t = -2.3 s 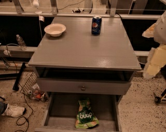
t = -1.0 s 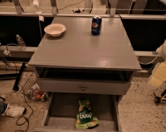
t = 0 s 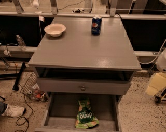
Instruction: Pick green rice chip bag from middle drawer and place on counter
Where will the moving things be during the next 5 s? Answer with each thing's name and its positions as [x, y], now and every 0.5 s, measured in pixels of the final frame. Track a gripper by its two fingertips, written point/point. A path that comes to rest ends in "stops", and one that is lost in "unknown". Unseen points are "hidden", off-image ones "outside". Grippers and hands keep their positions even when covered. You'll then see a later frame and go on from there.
robot gripper with yellow fingers: [147, 95]/[156, 65] [138, 103]/[151, 82] [125, 106]/[137, 91] [119, 109]/[131, 95] [113, 111]/[125, 99] [105, 115]/[116, 106] [94, 122]/[105, 113] [87, 122]/[97, 114] [84, 121]/[93, 113] [79, 117]/[88, 110] [76, 114]/[85, 108]

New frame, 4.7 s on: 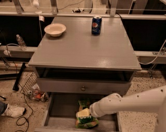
green rice chip bag: [86, 114] [86, 114] [86, 114] [85, 114] [82, 114] [80, 114] [78, 112] [78, 108] [85, 109] [92, 110] [97, 110]
robot gripper with yellow fingers: [77, 115]/[86, 109] [75, 114]/[84, 108] [74, 113]/[82, 107] [73, 112]/[80, 107] [74, 114]/[79, 109] [74, 114]/[78, 110] [73, 114]/[77, 110] [75, 110]/[78, 106] [81, 111]/[85, 106] [88, 112]/[92, 107] [94, 113]/[98, 108]

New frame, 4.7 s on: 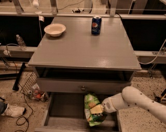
green rice chip bag: [94, 110] [99, 111] [102, 111] [104, 110] [105, 106] [109, 96] [113, 84] [116, 70] [112, 60] [105, 51] [102, 47]
robot gripper with yellow fingers: [91, 112]/[95, 107] [95, 113]/[100, 108] [99, 113]/[103, 108] [101, 112]/[105, 107] [102, 109]/[107, 103] [106, 100]/[111, 94] [110, 88]/[115, 82] [113, 74]/[117, 69] [108, 63]/[112, 58] [102, 54]/[106, 49] [99, 50]/[102, 45]

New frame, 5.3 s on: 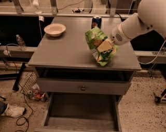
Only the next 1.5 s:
green rice chip bag: [101, 46] [98, 48] [95, 49] [95, 49]
robot gripper with yellow fingers: [98, 50]/[101, 45] [96, 51]/[101, 44] [96, 51]/[103, 43] [98, 51]/[105, 42]

